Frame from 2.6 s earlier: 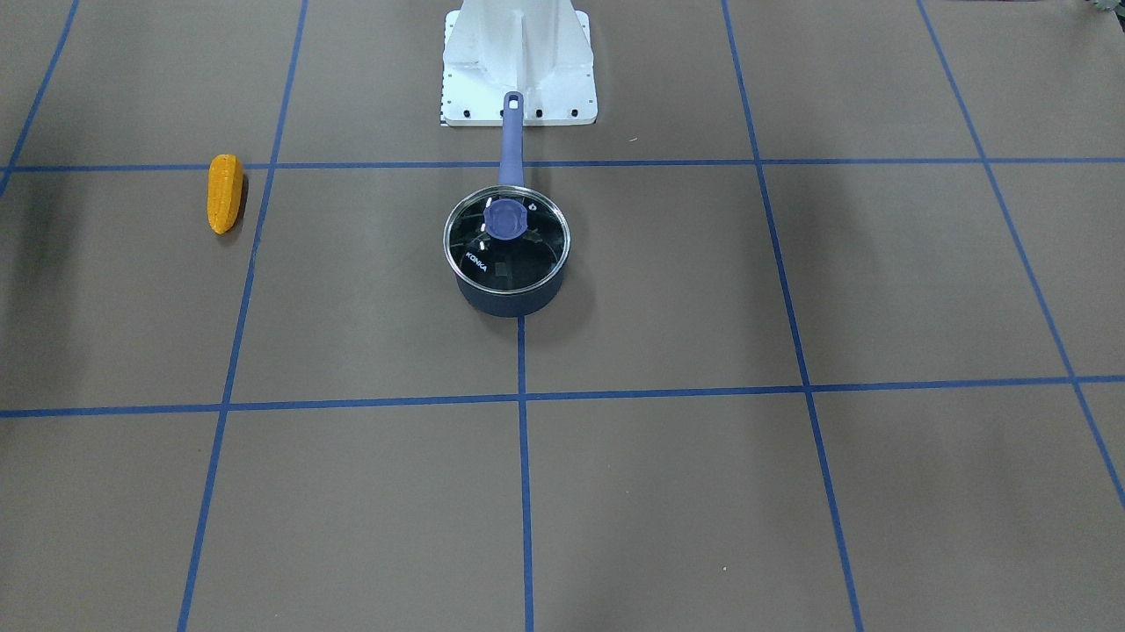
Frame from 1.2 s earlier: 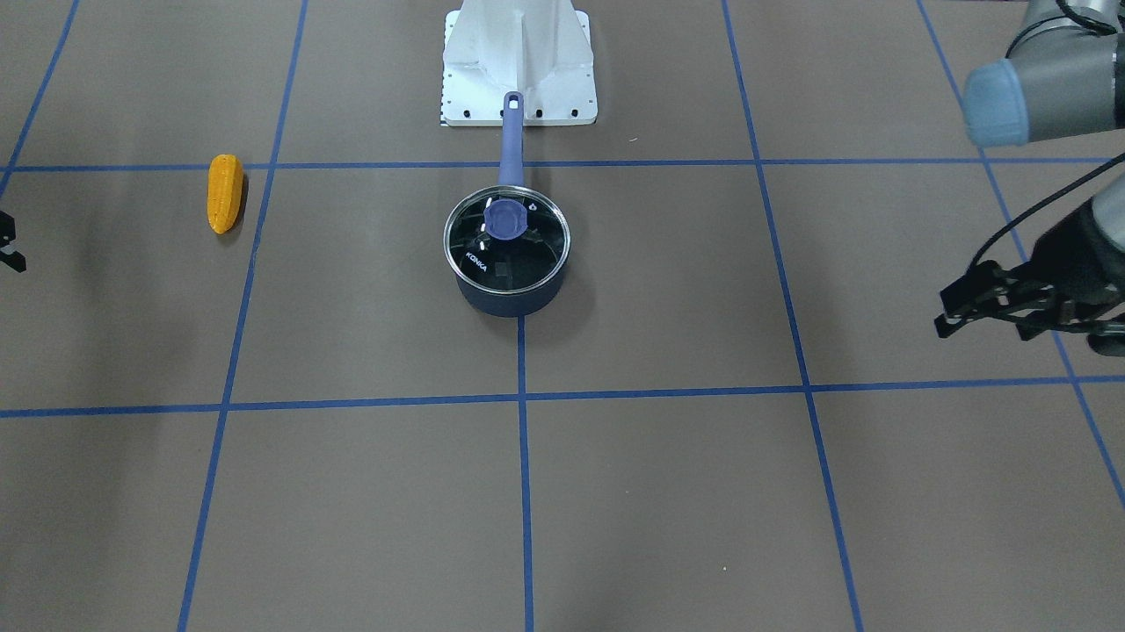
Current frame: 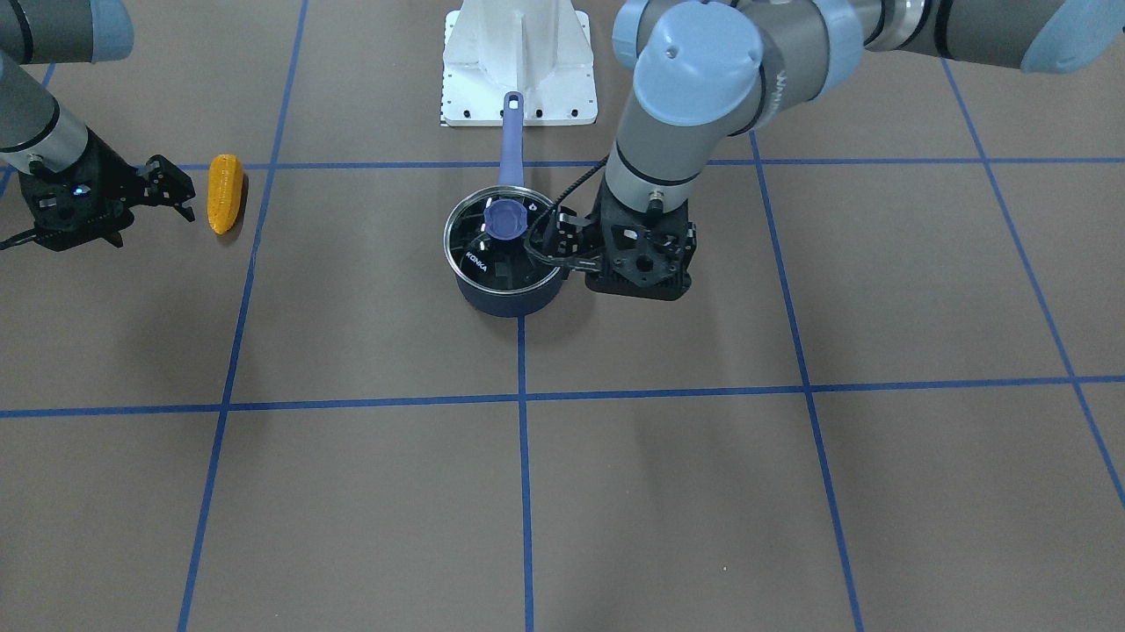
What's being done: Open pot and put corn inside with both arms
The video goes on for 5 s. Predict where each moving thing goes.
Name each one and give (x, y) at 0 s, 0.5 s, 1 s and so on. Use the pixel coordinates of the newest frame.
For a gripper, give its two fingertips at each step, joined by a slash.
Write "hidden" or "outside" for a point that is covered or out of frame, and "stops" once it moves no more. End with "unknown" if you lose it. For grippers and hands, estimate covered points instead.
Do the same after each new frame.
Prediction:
robot's left gripper: (640, 284)/(566, 275) (577, 259)/(506, 244) (560, 251)/(493, 231) (554, 248)/(489, 228) stops
robot's right gripper: (189, 217)/(122, 240) (204, 206)/(140, 228) (229, 191)/(167, 213) (242, 182)/(182, 203) (247, 178)/(187, 193) (250, 173)/(190, 188) (247, 170)/(187, 184) (252, 167)/(194, 182) (254, 165)/(200, 180) (244, 169)/(199, 184) (239, 173)/(202, 186)

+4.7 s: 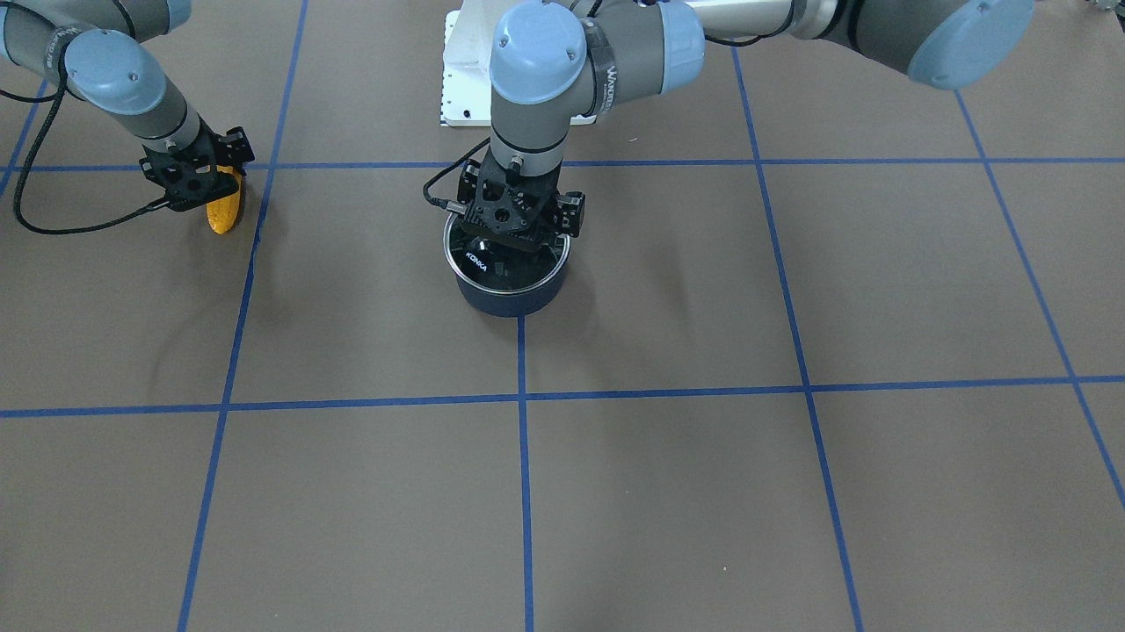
yellow corn cob: (223, 193) (220, 195) (218, 196) (218, 198) (221, 201) (225, 204) (227, 204) (228, 205) (249, 206) (285, 207) (321, 208)
glass lid with blue knob: (506, 237) (506, 237) (506, 237) (506, 237) (506, 237) (506, 237) (506, 237) (507, 238) (516, 247) (530, 261) (544, 275)
robot's left gripper: (551, 244)/(489, 225) (552, 245)/(490, 226) (553, 245)/(490, 226) (553, 246)/(491, 227) (545, 239)/(484, 219) (537, 234)/(479, 213) (533, 235)/(482, 217) (530, 236)/(486, 221) (531, 237)/(489, 223) (536, 244)/(492, 229) (557, 264)/(511, 248)
robot's right gripper: (242, 171)/(199, 185) (238, 175)/(204, 186) (233, 178)/(203, 188) (222, 183)/(194, 194) (233, 185)/(205, 197) (237, 187)/(209, 198) (237, 187)/(209, 199) (237, 187)/(210, 199) (243, 188)/(215, 200) (264, 193)/(236, 205) (330, 190)/(300, 203)

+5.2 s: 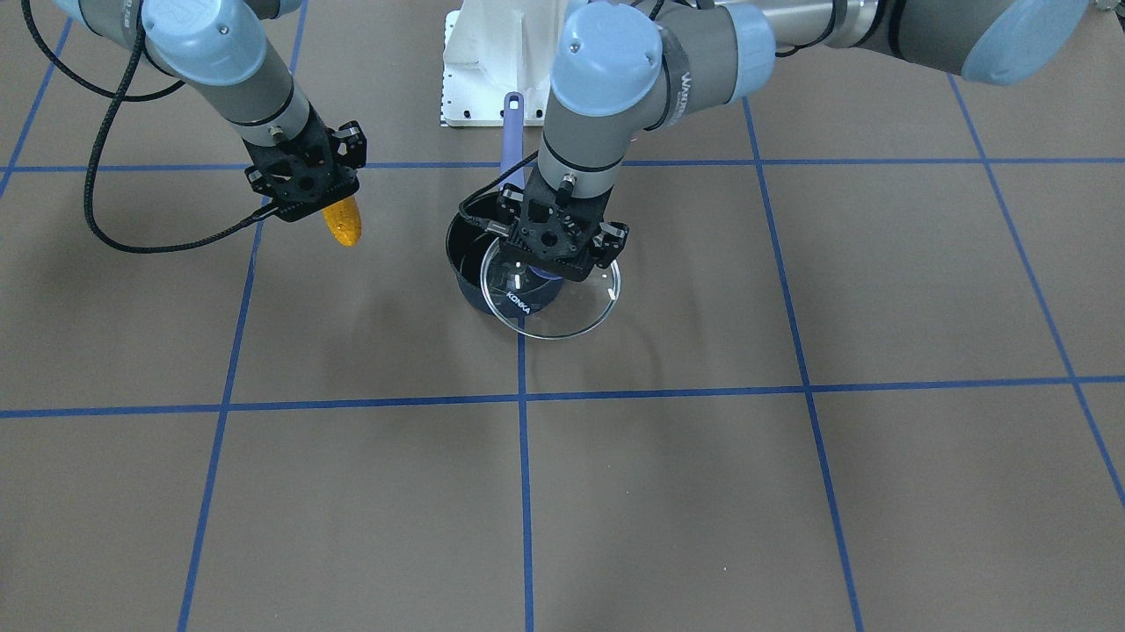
yellow corn cob: (337, 209) (394, 212) (450, 215) (483, 223) (495, 237) (507, 251) stops
glass lid with blue knob: (550, 281) (628, 299) (706, 318) (750, 327) (762, 328) (774, 330) (811, 325) (855, 319) (874, 319) (873, 325) (870, 334)
robot's left gripper: (579, 275)/(533, 258) (658, 297)/(612, 277) (747, 317)/(702, 293) (782, 324)/(738, 300) (786, 324)/(742, 300) (795, 326)/(752, 302) (866, 329)/(823, 303) (901, 319)/(860, 295) (907, 318)/(867, 295) (905, 331)/(866, 308) (905, 337)/(865, 314)
robot's right gripper: (352, 186)/(322, 200) (402, 181)/(372, 198) (465, 203)/(438, 222) (505, 208)/(478, 224) (515, 202)/(484, 216) (525, 194)/(467, 221) (477, 228)/(412, 255) (385, 266)/(316, 295) (366, 273)/(297, 302) stops

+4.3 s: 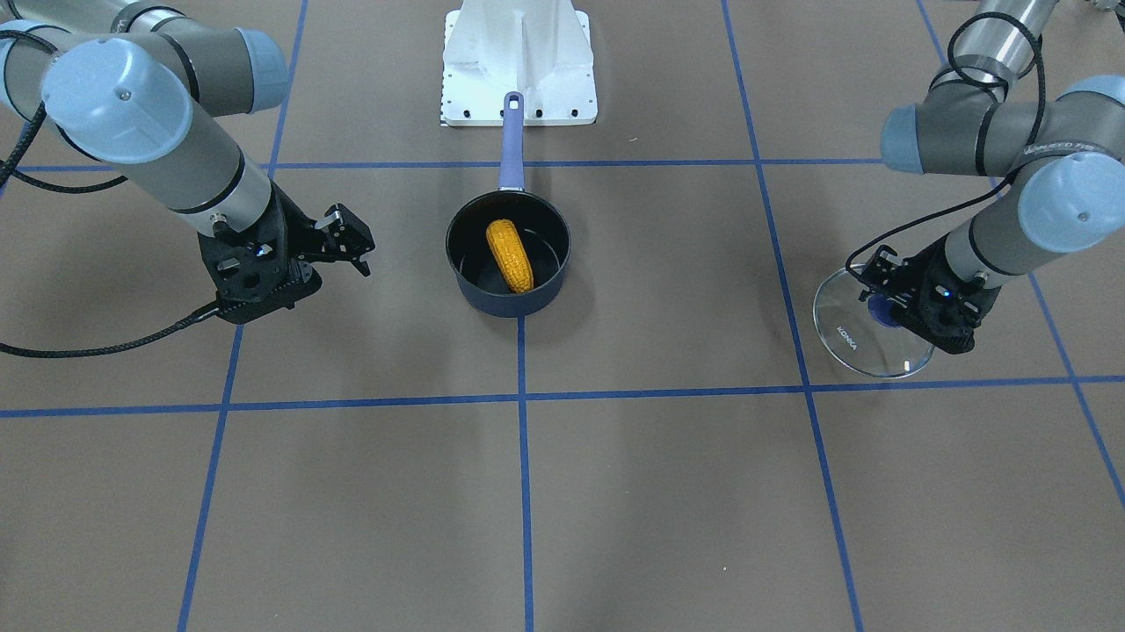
glass lid with blue knob: (874, 321) (871, 330) (869, 338) (865, 344) stops
robot's left gripper: (906, 324)/(867, 301) (904, 335)/(865, 313) (905, 339)/(865, 317) (906, 343)/(863, 319) (913, 345)/(858, 314) (997, 346)/(932, 314) outside/(1079, 296) outside outside outside outside
robot's right gripper: (364, 274)/(295, 303) (363, 275)/(294, 304) (363, 275)/(294, 304) (364, 275)/(295, 304) (363, 276)/(294, 305) (343, 285)/(271, 313) (293, 302)/(214, 326) (191, 325)/(103, 338) (30, 300)/outside outside outside

